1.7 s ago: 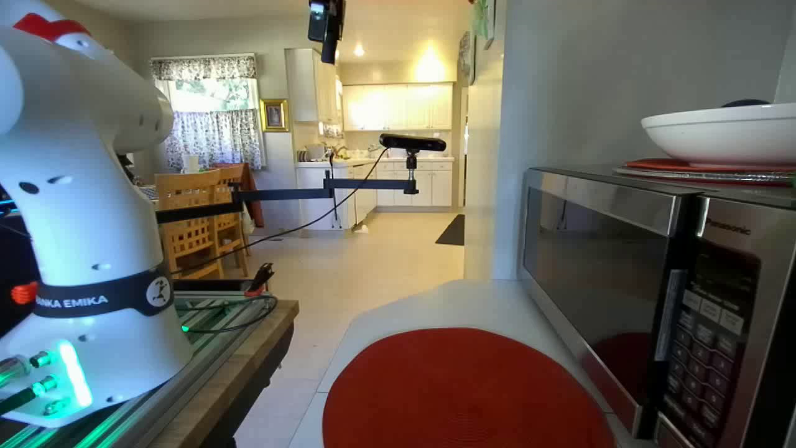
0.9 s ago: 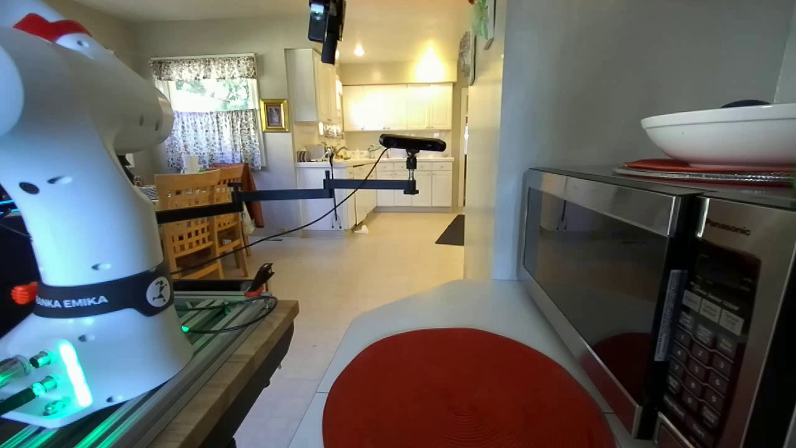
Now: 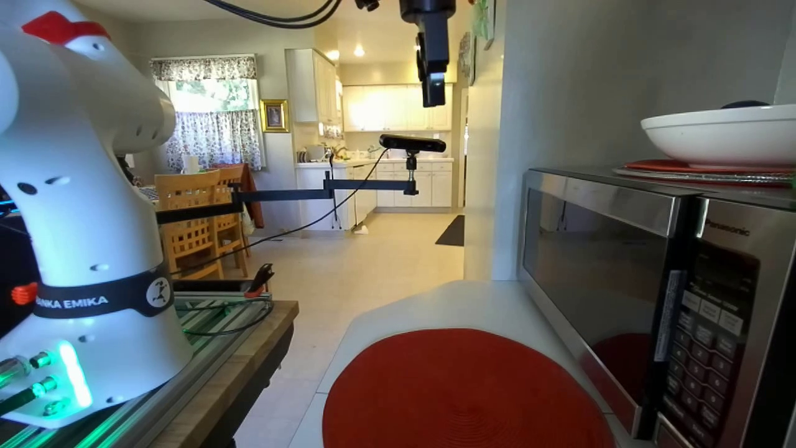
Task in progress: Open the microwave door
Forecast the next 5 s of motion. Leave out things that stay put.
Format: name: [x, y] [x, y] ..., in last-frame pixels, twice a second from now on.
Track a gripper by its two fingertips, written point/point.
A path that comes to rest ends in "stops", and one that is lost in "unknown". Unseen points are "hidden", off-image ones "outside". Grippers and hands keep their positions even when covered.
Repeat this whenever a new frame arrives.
gripper: [440, 105]/[432, 107] [478, 141]/[467, 138] [494, 157]/[473, 156] [515, 159]/[488, 158] [568, 183]/[520, 175] [598, 199]/[533, 186] [653, 208]/[570, 200] [688, 218]/[597, 209] [700, 235]/[606, 223] [687, 236]/[596, 223] [686, 236]/[594, 225]

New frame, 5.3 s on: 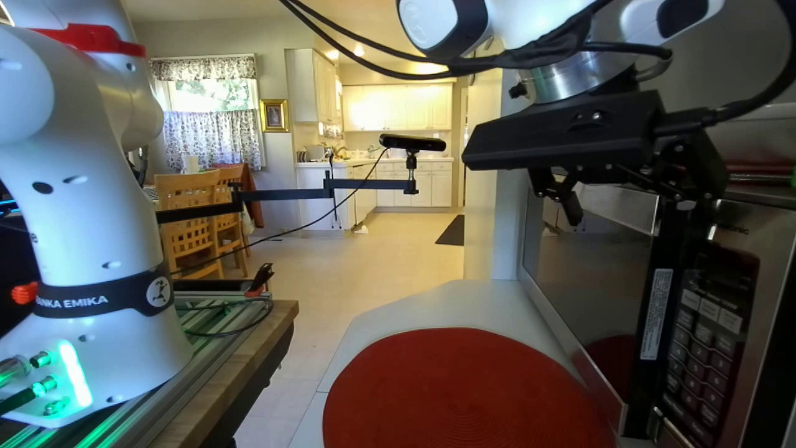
microwave door: [592, 275] [578, 276] [562, 276] [535, 276] [499, 268] [470, 259] [450, 253] [444, 251] stops
gripper: [670, 232]/[579, 225] [630, 218]/[546, 214] [597, 213]/[521, 211] [545, 208]/[484, 204] [473, 201]/[433, 191] [385, 191]/[366, 176] [376, 148]/[351, 138] [390, 85]/[354, 86] [438, 130]/[390, 146] [469, 167]/[422, 187] [451, 188]/[414, 198]

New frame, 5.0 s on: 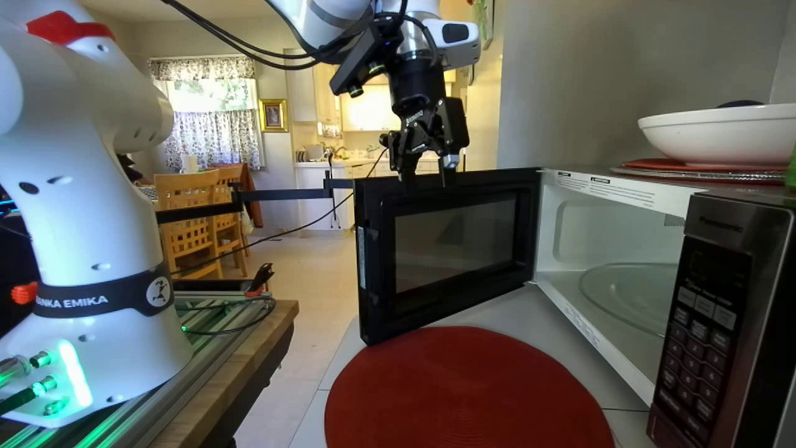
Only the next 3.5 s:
microwave door: [444, 251] [444, 251] [442, 248] [439, 243] [437, 240] stops
gripper: [451, 188]/[414, 198] [441, 196]/[412, 197] [429, 197]/[404, 192] [419, 193]/[396, 185] [411, 190]/[388, 180] [402, 191]/[379, 176] [431, 190]/[395, 191] [443, 183]/[409, 193]

